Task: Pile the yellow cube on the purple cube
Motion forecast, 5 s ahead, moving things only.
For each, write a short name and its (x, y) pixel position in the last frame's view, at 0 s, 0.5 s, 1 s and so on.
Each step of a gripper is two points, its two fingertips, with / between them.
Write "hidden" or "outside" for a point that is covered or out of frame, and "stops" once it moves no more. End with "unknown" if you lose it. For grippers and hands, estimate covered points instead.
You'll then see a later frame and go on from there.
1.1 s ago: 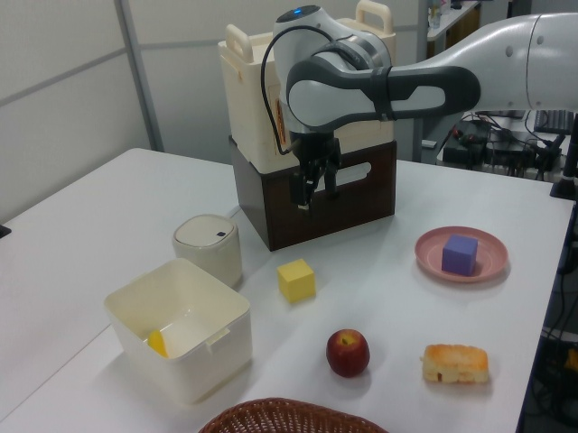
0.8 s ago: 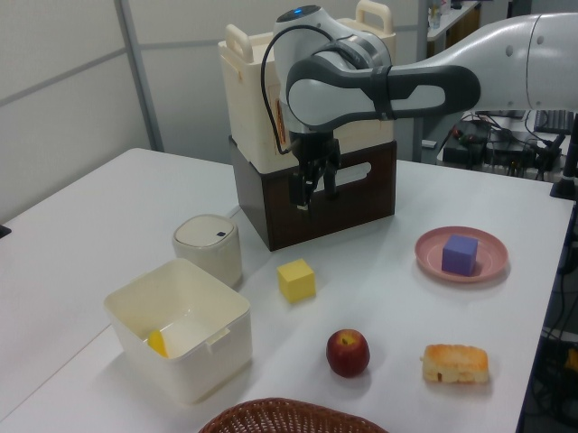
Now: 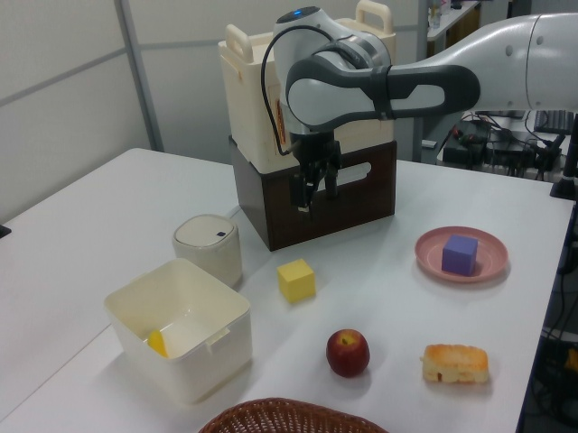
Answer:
yellow cube: (296, 281) (296, 281) (296, 281) (296, 281) (297, 280) (302, 278) (304, 246) (365, 208) (385, 191) (415, 199) (452, 203)
gripper: (331, 194)/(310, 218) (332, 198)/(307, 221) (317, 212)/(285, 229) (309, 241)/(274, 254) (313, 260)/(279, 274) (310, 267)/(287, 278) (311, 235)/(292, 246) (370, 195)/(356, 208) (389, 176)/(376, 189) (416, 188)/(406, 200) (453, 192)/(446, 204)

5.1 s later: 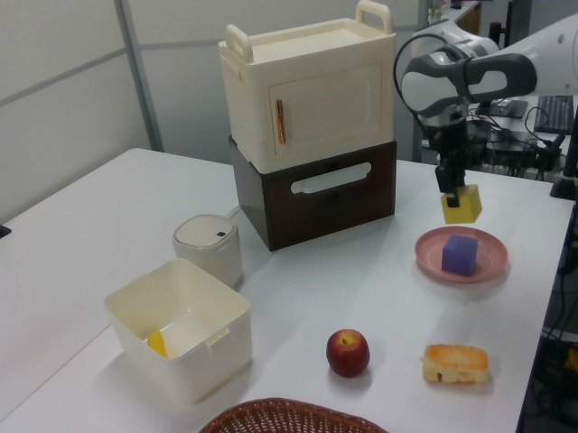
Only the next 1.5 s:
yellow cube: (461, 204) (461, 225) (462, 231) (463, 232)
gripper: (460, 194)/(454, 206) (460, 216)/(454, 227) (456, 204)/(448, 223) (432, 179)/(424, 197)

